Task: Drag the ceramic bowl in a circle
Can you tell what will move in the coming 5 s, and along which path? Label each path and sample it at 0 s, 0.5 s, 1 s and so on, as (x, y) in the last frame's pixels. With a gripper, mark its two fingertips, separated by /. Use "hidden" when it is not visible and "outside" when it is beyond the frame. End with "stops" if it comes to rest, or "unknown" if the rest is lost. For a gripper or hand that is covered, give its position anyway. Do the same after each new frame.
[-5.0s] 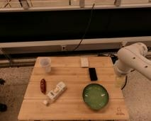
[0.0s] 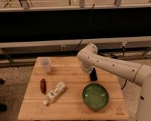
robot's right gripper: (86, 76)/(85, 75) (86, 81)/(82, 76) (82, 80)/(80, 78) (79, 79)/(79, 78) (80, 80)/(79, 79) (83, 81)/(81, 79) (92, 84)/(85, 75) (101, 89)/(93, 75) (100, 91)/(94, 77) (101, 92)/(95, 80) (99, 89)/(97, 85)

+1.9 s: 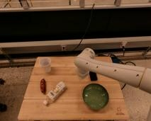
green ceramic bowl: (96, 97) (96, 97) (96, 97) (96, 97) (96, 97) (96, 97) (96, 97) (100, 97) (100, 96) (94, 93) (91, 94)
robot's right gripper: (80, 80)/(79, 79) (83, 80)/(82, 79) (90, 84)/(83, 76) (101, 88)/(93, 74) (101, 91)/(94, 77) (101, 93)/(94, 79) (99, 90)/(97, 84) (99, 88)/(98, 87) (92, 85)/(92, 84) (88, 82)/(87, 81) (86, 83)/(86, 82)

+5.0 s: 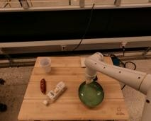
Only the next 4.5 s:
green ceramic bowl: (91, 94) (93, 92) (90, 93) (88, 94) (91, 93) (89, 93) (85, 93) (90, 92) (91, 92) (86, 93)
robot's right gripper: (86, 83)/(86, 82) (89, 81)/(89, 80) (86, 82)/(86, 81) (86, 82)/(86, 81) (90, 80)/(89, 79) (88, 81)/(88, 80) (82, 81)/(82, 80) (89, 80)/(89, 79) (89, 81)/(89, 80) (86, 81)/(85, 80)

